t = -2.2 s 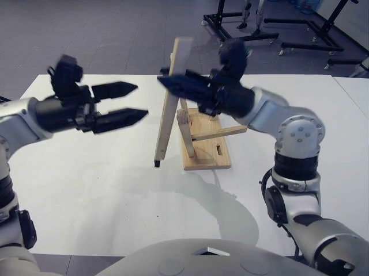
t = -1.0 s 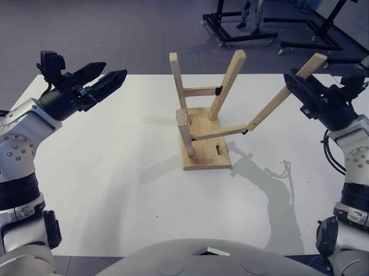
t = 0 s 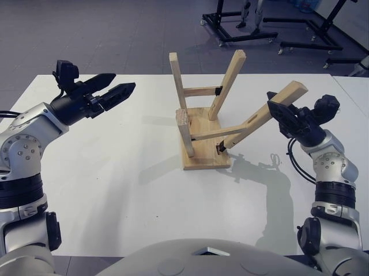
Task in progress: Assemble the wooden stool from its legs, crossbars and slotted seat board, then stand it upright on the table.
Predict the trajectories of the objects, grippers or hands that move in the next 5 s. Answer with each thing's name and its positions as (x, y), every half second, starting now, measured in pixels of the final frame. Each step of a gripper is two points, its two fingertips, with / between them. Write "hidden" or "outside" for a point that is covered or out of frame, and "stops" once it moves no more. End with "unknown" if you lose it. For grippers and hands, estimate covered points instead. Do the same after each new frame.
wooden stool leg: (261, 117) (257, 112) (255, 117) (253, 120) (254, 120) (250, 121) (246, 121) (246, 130) (250, 136) (244, 138) (235, 137)
left gripper: (116, 75)/(135, 84) (121, 75)/(141, 85) (124, 76)/(143, 86) (126, 78)/(144, 88) (127, 78)/(145, 88) (129, 79)/(148, 90) (133, 82)/(150, 93) (134, 82)/(152, 93) (136, 86)/(154, 97) (129, 81)/(148, 90) (122, 75)/(142, 83)
right gripper: (267, 102)/(267, 93) (259, 99)/(258, 89) (257, 105)/(255, 94) (255, 109)/(253, 98) (254, 110)/(253, 98) (249, 113)/(247, 101) (243, 113)/(241, 100) (243, 125)/(242, 112) (247, 132)/(250, 118) (237, 136)/(241, 121) (226, 135)/(231, 120)

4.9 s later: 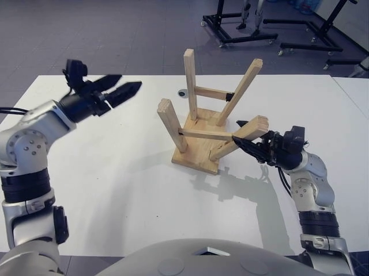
wooden stool leg: (240, 139) (214, 129) (201, 109) (213, 117) (210, 118) (208, 120) (204, 122) (204, 122) (204, 122) (202, 123) (201, 123)
wooden stool assembly: (206, 121) (188, 112) (185, 97) (191, 99) (189, 101) (188, 103) (182, 104) (183, 104) (183, 104) (181, 105) (180, 105)
left gripper: (122, 75)/(142, 83) outside (183, 33)/(192, 32) (180, 57)/(188, 58) (186, 81)/(194, 82) (192, 105)/(199, 106) (189, 79)/(196, 79) (189, 97)/(197, 98) (188, 105)/(196, 106) (186, 108)/(194, 109) (184, 111)/(192, 112)
right gripper: (232, 137)/(236, 122) (204, 126)/(211, 112) (190, 103)/(199, 90) (203, 112)/(212, 100) (200, 113)/(210, 101) (197, 114)/(207, 102) (191, 118)/(201, 105) (193, 118)/(202, 105) (192, 118)/(201, 105) (191, 119)/(199, 106) (189, 120)/(198, 106)

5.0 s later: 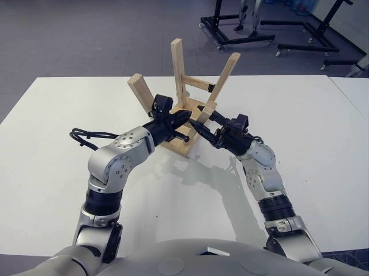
wooden stool leg: (201, 123) (198, 122) (193, 122) (182, 121) (178, 119) (176, 120) (176, 121) (178, 125) (183, 128) (185, 130) (182, 127)
wooden stool assembly: (180, 105) (178, 106) (171, 105) (165, 103) (162, 102) (160, 103) (158, 105) (157, 106) (157, 106) (155, 106) (153, 104)
left gripper: (184, 111)/(192, 112) (183, 113)/(191, 114) (170, 93)/(177, 94) (161, 105)/(168, 105) (150, 59)/(158, 60) (143, 70)/(151, 71) (137, 99)/(144, 100) (108, 89)/(120, 89) (65, 56)/(84, 56) (65, 64)/(86, 66) (97, 102)/(116, 106)
right gripper: (189, 120)/(198, 106) (186, 120)/(194, 106) (181, 120)/(189, 107) (171, 118)/(179, 106) (166, 117)/(174, 104) (165, 119)/(172, 106) (165, 122)/(171, 109) (169, 127)/(174, 113) (177, 132)/(181, 119) (181, 136)/(184, 122) (177, 133)/(181, 119)

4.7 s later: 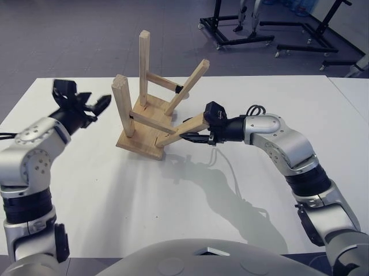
wooden stool leg: (184, 129) (181, 126) (177, 119) (175, 120) (177, 118) (181, 117) (184, 116) (184, 116) (185, 116) (192, 114) (195, 114)
wooden stool assembly: (154, 105) (152, 103) (151, 101) (150, 103) (153, 102) (156, 103) (158, 104) (160, 104) (161, 104) (164, 104) (166, 104)
left gripper: (92, 93)/(111, 95) (101, 108)/(119, 113) (111, 118)/(129, 123) (115, 113)/(133, 118) (102, 100)/(121, 105) (76, 95)/(94, 99) (67, 93)/(85, 98) (86, 98)/(103, 102) (105, 102)/(121, 107) (104, 100)/(121, 103) (105, 100)/(122, 101)
right gripper: (179, 136)/(183, 121) (175, 130)/(180, 117) (169, 121)/(176, 109) (166, 121)/(173, 110) (179, 120)/(191, 110) (210, 121)/(230, 112) (222, 119)/(248, 112) (207, 113)/(234, 107) (191, 106)/(219, 103) (188, 40)/(222, 39) (187, 2)/(226, 3)

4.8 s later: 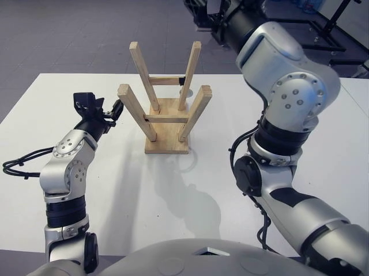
wooden stool leg: (195, 113) (194, 114) (193, 115) (192, 116) (192, 116) (193, 116) (193, 116) (191, 114) (189, 111) (188, 111) (172, 118)
left gripper: (104, 98)/(121, 100) (106, 102)/(123, 103) (108, 106)/(126, 106) (109, 107)/(127, 107) (119, 116)/(136, 120) (136, 135)/(153, 145) (138, 145)/(160, 152) (133, 130)/(157, 136) (129, 115)/(153, 120) (136, 118)/(161, 127) (126, 122)/(152, 137)
right gripper: (186, 0)/(224, 0) (190, 5)/(228, 8) (194, 10)/(232, 17) (180, 27)/(213, 34) (211, 39)/(242, 45) (258, 51)/(290, 53) (238, 67)/(266, 67) (235, 74)/(263, 74) (232, 81)/(259, 81) (227, 84)/(254, 83) (224, 84)/(251, 83)

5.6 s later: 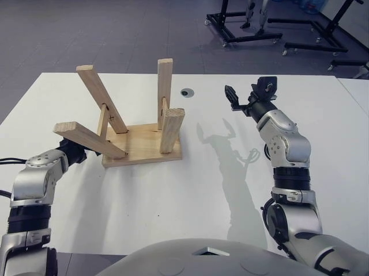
wooden stool leg: (171, 131) (172, 130) (199, 129) (242, 136) (223, 139) (223, 139) (224, 139) (224, 137) (220, 136) (216, 132) (215, 122)
wooden stool assembly: (136, 120) (137, 120) (160, 118) (199, 122) (183, 123) (183, 124) (184, 123) (184, 123) (182, 139) (182, 150) (184, 144)
left gripper: (77, 132)/(106, 142) (48, 114)/(81, 122) (97, 135)/(123, 146) (127, 137)/(153, 144) (88, 91)/(114, 105) (120, 126)/(118, 158) (150, 126)/(149, 153) (148, 127)/(149, 141) (147, 113)/(149, 118) (147, 100)/(150, 97) (148, 95)/(152, 90)
right gripper: (227, 86)/(253, 85) (214, 117)/(239, 113) (200, 133)/(221, 127) (230, 131)/(254, 130) (244, 113)/(270, 108) (263, 156)/(254, 125) (223, 145)/(221, 122) (217, 137)/(217, 126) (213, 121)/(213, 118) (209, 103)/(210, 108) (207, 86)/(211, 94)

